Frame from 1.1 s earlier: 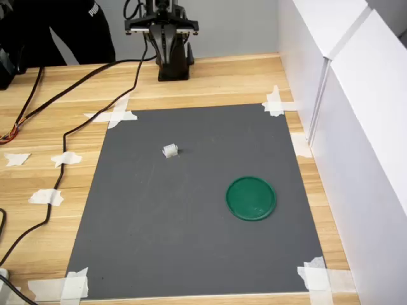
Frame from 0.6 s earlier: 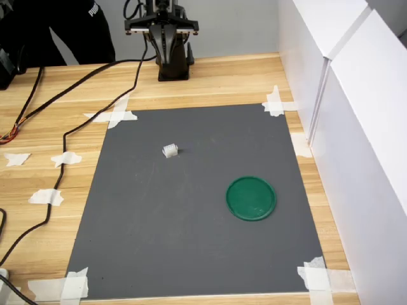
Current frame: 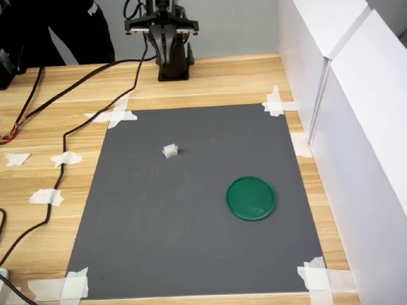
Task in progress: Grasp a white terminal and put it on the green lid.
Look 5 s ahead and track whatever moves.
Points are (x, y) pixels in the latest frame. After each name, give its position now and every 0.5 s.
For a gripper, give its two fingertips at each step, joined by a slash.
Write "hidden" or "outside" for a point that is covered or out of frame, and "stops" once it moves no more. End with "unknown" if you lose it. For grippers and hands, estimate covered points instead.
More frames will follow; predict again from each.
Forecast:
gripper: (167, 68)/(167, 68) (164, 57)/(164, 57) (173, 59)/(172, 59) (190, 56)/(164, 72) (200, 65)/(170, 88) (195, 93)/(166, 111) (180, 109)/(148, 124) (179, 118)/(147, 136) (179, 129)/(148, 145) (184, 138)/(154, 154) (184, 142)/(155, 158)

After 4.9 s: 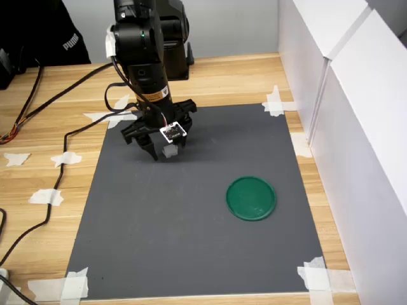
white terminal: (170, 151) (169, 151) (186, 139) (234, 149) (245, 180) (244, 182) (243, 185) stops
gripper: (184, 142)/(155, 157) (177, 148)/(162, 156) (190, 136)/(175, 146) (236, 145)/(226, 158) (246, 174)/(237, 186) (245, 178)/(237, 192) (253, 164)/(234, 187) (190, 117)/(188, 118) (180, 79)/(180, 79) (177, 60)/(177, 60) (179, 58)/(179, 58)

